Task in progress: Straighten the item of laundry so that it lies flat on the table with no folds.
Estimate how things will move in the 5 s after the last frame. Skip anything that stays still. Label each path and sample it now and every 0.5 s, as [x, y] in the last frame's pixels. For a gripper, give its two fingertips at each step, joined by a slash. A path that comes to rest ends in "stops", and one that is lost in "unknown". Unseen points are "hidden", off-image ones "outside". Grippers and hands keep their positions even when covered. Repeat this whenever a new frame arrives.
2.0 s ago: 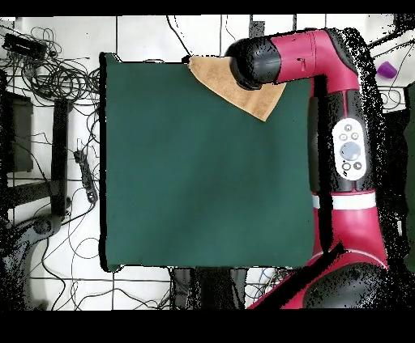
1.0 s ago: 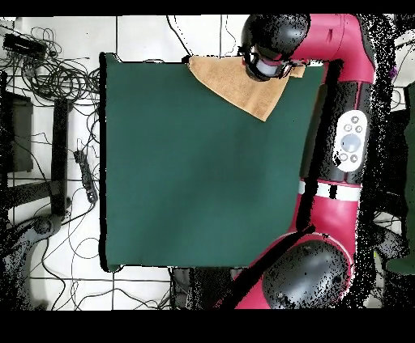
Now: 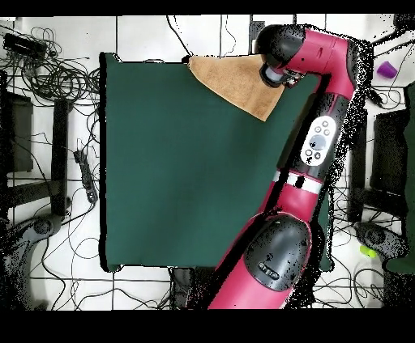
gripper: [277, 77]/[287, 84] [272, 70]/[282, 78] [264, 63]/[274, 70] [265, 60]/[274, 68] [264, 61]/[273, 69] [262, 66]/[272, 74] [261, 74]/[272, 80] [259, 85]/[270, 90] [259, 95]/[270, 100] stops

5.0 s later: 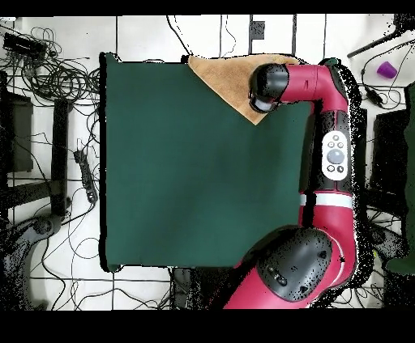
gripper: [260, 97]/[271, 101] [260, 97]/[272, 100] [260, 97]/[273, 99] [261, 100]/[273, 101] [263, 110]/[275, 112] [266, 120]/[278, 121] [267, 127]/[279, 130] [269, 128]/[281, 133] [273, 99]/[286, 104] [275, 71]/[287, 78] [267, 73]/[277, 80]

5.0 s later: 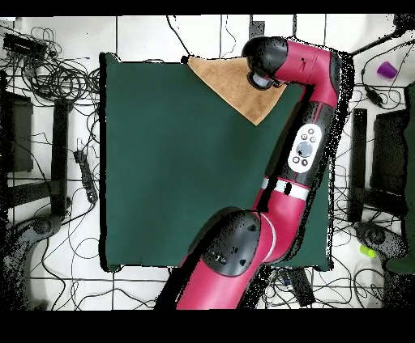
gripper: [266, 73]/[276, 80] [256, 73]/[265, 81] [253, 78]/[261, 88] [247, 86]/[256, 94] [245, 96]/[256, 103] [249, 106]/[259, 112] [251, 108]/[261, 115] [257, 112]/[257, 113] [260, 115]/[260, 115] [261, 116]/[261, 116] [263, 108]/[263, 108]

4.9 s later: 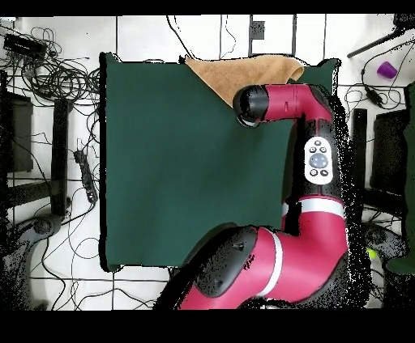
tan towel: [246, 80] [248, 76] [249, 75] [253, 73] stops
gripper: [263, 110]/[263, 110] [267, 99]/[267, 99] [266, 96]/[266, 96] [264, 92]/[271, 98] [262, 91]/[272, 99] [263, 91]/[272, 99] [263, 89]/[272, 97] [266, 90]/[266, 90] stops

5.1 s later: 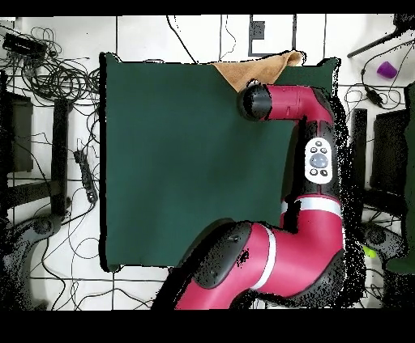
tan towel: [253, 72] [253, 72] [263, 64] hidden hidden hidden hidden hidden hidden hidden hidden
gripper: [264, 90]/[264, 90] [262, 93]/[262, 93] [261, 102]/[261, 102] [258, 108]/[258, 108] [260, 109]/[260, 109] [266, 96]/[266, 96] [286, 93]/[286, 93] [293, 94]/[293, 94] [293, 106]/[293, 106] [293, 105]/[293, 105] [297, 96]/[297, 96]

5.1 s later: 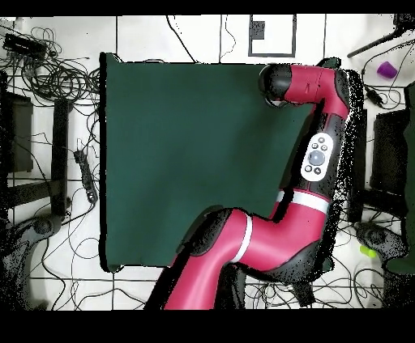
gripper: [297, 95]/[297, 95] [302, 93]/[302, 93] [304, 91]/[304, 91] stops

